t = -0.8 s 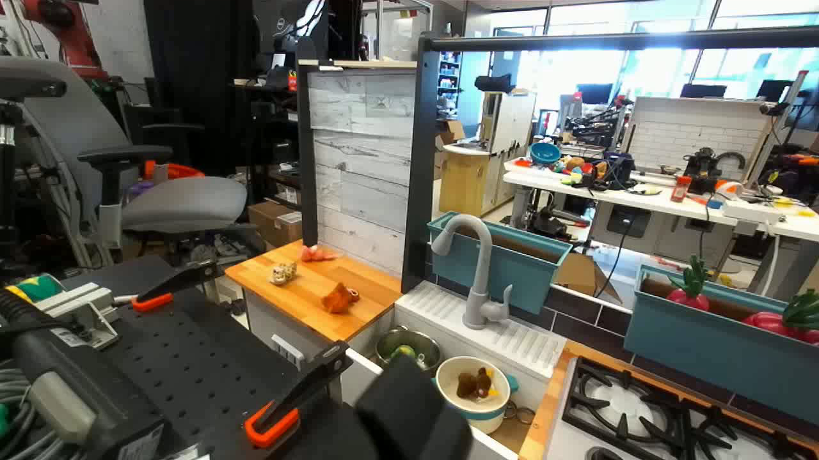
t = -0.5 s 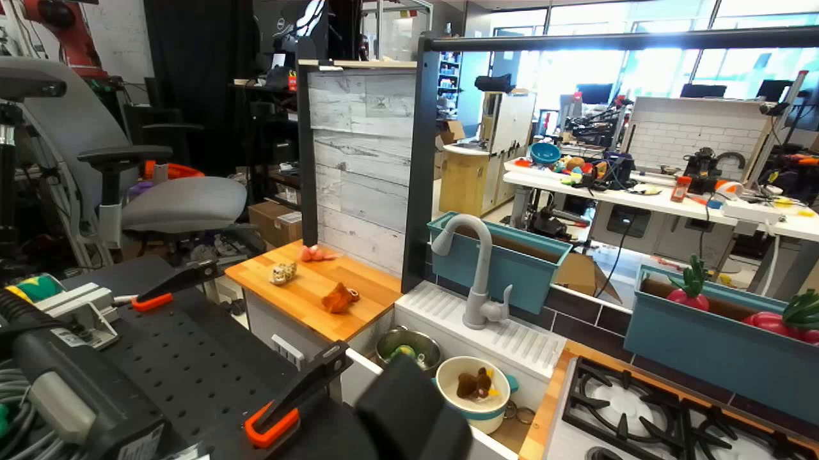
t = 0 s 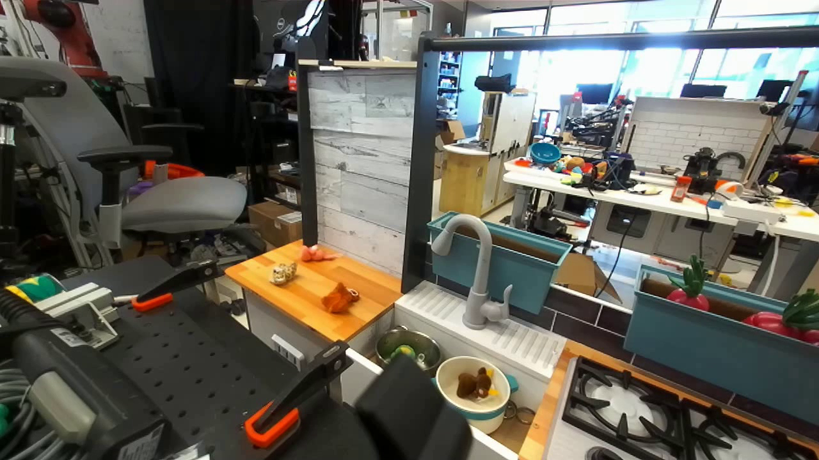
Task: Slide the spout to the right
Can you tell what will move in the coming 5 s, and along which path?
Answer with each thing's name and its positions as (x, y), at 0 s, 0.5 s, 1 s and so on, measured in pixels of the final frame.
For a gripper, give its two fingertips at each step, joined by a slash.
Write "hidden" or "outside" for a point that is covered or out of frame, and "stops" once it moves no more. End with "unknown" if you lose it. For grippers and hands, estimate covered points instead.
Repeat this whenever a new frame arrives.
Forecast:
gripper: outside outside outside outside (517, 71)/(433, 76) (455, 205)/(399, 193) (439, 267)/(397, 252) (443, 293)/(407, 278) (450, 279)/(419, 264) (444, 263)/(416, 247) (448, 265)/(422, 250)

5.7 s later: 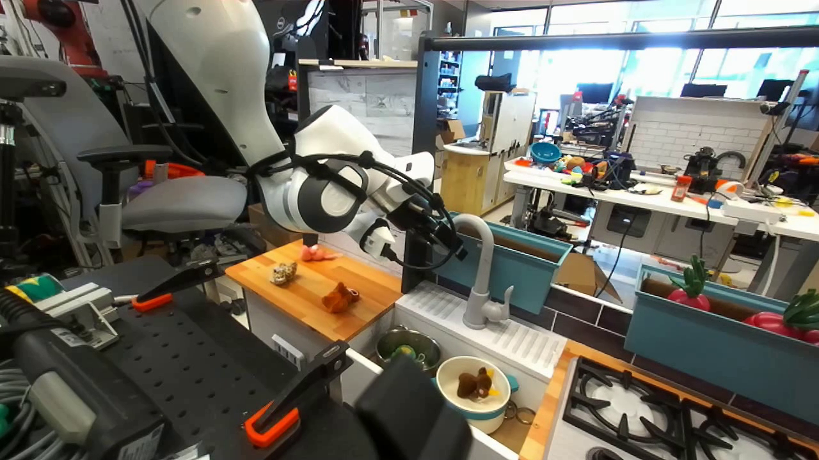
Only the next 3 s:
gripper: (464, 255)/(439, 242) (466, 251)/(441, 239) (467, 251)/(441, 240) (464, 254)/(439, 242) (457, 262)/(433, 248) (479, 310)/(453, 288) (638, 421)/(565, 369)

